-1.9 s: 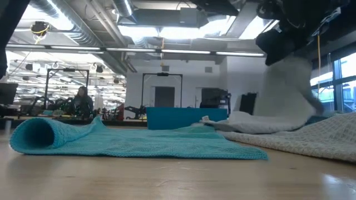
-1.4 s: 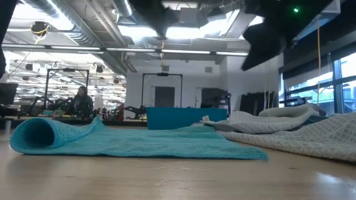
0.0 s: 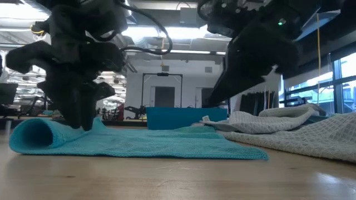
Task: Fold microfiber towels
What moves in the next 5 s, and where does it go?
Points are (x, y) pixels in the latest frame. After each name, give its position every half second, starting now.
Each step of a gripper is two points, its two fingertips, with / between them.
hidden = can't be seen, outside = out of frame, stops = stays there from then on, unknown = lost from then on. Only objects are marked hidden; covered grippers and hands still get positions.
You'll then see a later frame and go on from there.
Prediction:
teal microfiber towel: (132, 140) (109, 141) (95, 142) (95, 142) (90, 143) (85, 144) (83, 145) stops
robot's left gripper: (87, 130)/(77, 129) (30, 133)/(15, 134) (76, 89)/(69, 89) (96, 118)/(91, 119) (49, 138)/(38, 139) (37, 139)/(23, 140) (18, 142)/outside outside outside (50, 89)/(30, 83) outside
robot's right gripper: (208, 105)/(208, 103) (200, 134)/(201, 129) (162, 100)/(165, 98) (161, 117)/(164, 114) (167, 134)/(170, 129) (146, 109)/(151, 108) (116, 149)/(123, 145) (118, 159)/(123, 154) (113, 112)/(118, 110) (115, 110)/(121, 110) (120, 122)/(125, 120)

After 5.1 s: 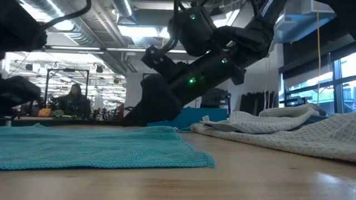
teal microfiber towel: (83, 147) (69, 148) (62, 150) (59, 153) (59, 153) (59, 153) (59, 153) (59, 153) (60, 154) (60, 153) (59, 150)
robot's right gripper: (123, 125)/(128, 122) (133, 136)/(137, 132) (130, 133)/(134, 131) (146, 123)/(144, 124) (164, 117)/(156, 115) (163, 148)/(152, 127) (177, 171)/(159, 142) (181, 174)/(164, 145) (195, 183)/(173, 151) (171, 188)/(150, 151) (141, 167)/(131, 135)

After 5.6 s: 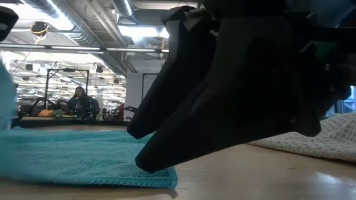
teal microfiber towel: (58, 148) (55, 137) (53, 130) (52, 127) (52, 124) (58, 117) (67, 112) (70, 114) (71, 119) (72, 123) (73, 128)
robot's left gripper: outside outside outside outside outside outside (15, 52)/(15, 52) (22, 74)/(22, 74) (27, 93)/(27, 93) (26, 100)/(26, 100) (22, 103)/(20, 105)
robot's right gripper: (141, 166)/(132, 135) (113, 137)/(119, 119) (112, 146)/(122, 131) (125, 155)/(134, 139) (144, 163)/(145, 161) (149, 88)/(149, 87) (161, 95)/(161, 94) (159, 106)/(159, 105) (155, 109)/(156, 108) (155, 121)/(155, 120) (156, 126)/(157, 124)

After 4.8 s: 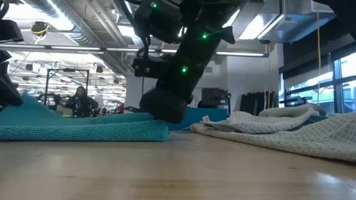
teal microfiber towel: (72, 125) (75, 132) (75, 132) (75, 132) (75, 132) (74, 133) (73, 133) (73, 133) (71, 126) (73, 93) (78, 82)
robot's left gripper: (22, 103)/(21, 104) (21, 103)/(19, 106) (5, 93)/outside outside outside outside outside outside outside (4, 52)/(4, 52) (7, 50)/(7, 50)
robot's right gripper: (156, 128)/(157, 127) (155, 124)/(160, 117) (150, 96)/(159, 86) (148, 116)/(153, 105) (161, 145)/(164, 130) (157, 144)/(160, 128) (158, 142)/(159, 138) (159, 141)/(159, 140) (146, 114)/(146, 114) (159, 76)/(159, 75) (159, 51)/(159, 51)

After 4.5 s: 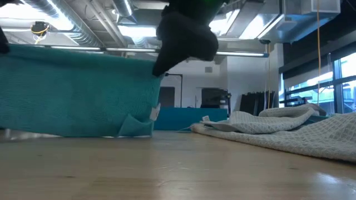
teal microfiber towel: (73, 93) (78, 82) (60, 79) (63, 88) (76, 88) (85, 102) (74, 112) (58, 135) (47, 148) (39, 149) (30, 149)
robot's left gripper: (4, 52)/(4, 52) (7, 50)/(7, 50) (6, 51)/(6, 51) (5, 50)/(5, 50) (15, 46)/(15, 46) (17, 87)/(17, 87) outside outside outside outside outside
robot's right gripper: (159, 76)/(159, 75) (159, 51)/(159, 51) (102, 37)/(102, 37) (130, 55)/(130, 55) (153, 62)/(154, 62) (166, 78)/(166, 78) (151, 103)/(151, 103) (148, 102)/(146, 105) (153, 111)/(152, 105) (145, 143)/(133, 121) (119, 157)/(105, 130)

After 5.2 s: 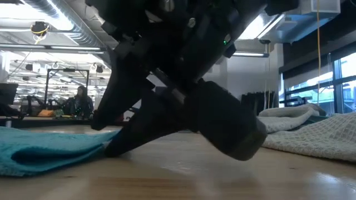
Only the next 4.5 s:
teal microfiber towel: (27, 149) (27, 147) (28, 128) (31, 105) (32, 87) (28, 92) (24, 97) (21, 100) (24, 114) (29, 133)
robot's left gripper: outside outside outside outside outside outside outside (6, 13)/outside (28, 37)/(24, 29) (14, 25)/(5, 16)
robot's right gripper: (111, 163)/(99, 137) (103, 154)/(102, 152) (126, 169)/(125, 168) (114, 122)/(114, 122) (53, 39)/(53, 38) (30, 59)/(30, 59) (28, 63)/(29, 63) (35, 69)/(35, 69) (35, 64)/(36, 62) (26, 59)/(31, 52)

